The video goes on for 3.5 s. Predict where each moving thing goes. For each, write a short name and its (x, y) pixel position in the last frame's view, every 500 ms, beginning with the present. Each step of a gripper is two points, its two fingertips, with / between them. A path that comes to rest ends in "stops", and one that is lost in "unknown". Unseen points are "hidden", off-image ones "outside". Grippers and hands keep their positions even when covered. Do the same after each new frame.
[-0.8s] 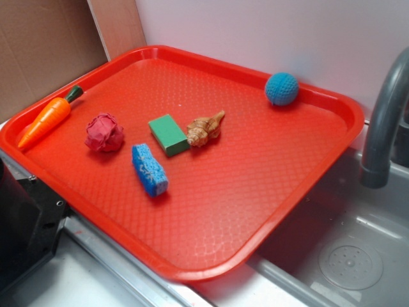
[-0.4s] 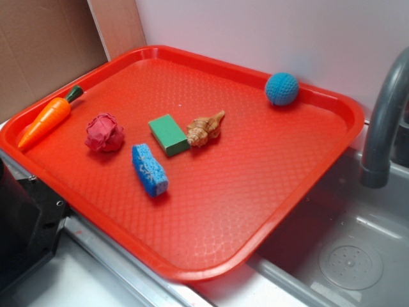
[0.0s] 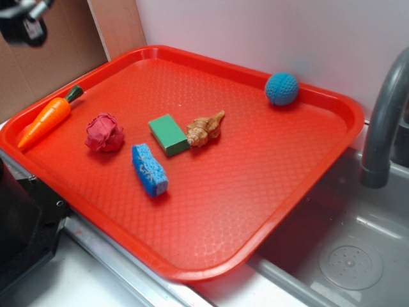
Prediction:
orange toy carrot: (51, 117) (51, 117) (51, 117) (60, 117) (58, 107) (41, 71) (79, 34) (112, 7)
robot's right gripper: outside/(29, 36) outside/(32, 82) (18, 112)/(54, 114) (55, 117)/(88, 121) (60, 113)/(82, 116) (40, 65)/(63, 68) (75, 35)/(98, 41) (116, 1)/(141, 7)

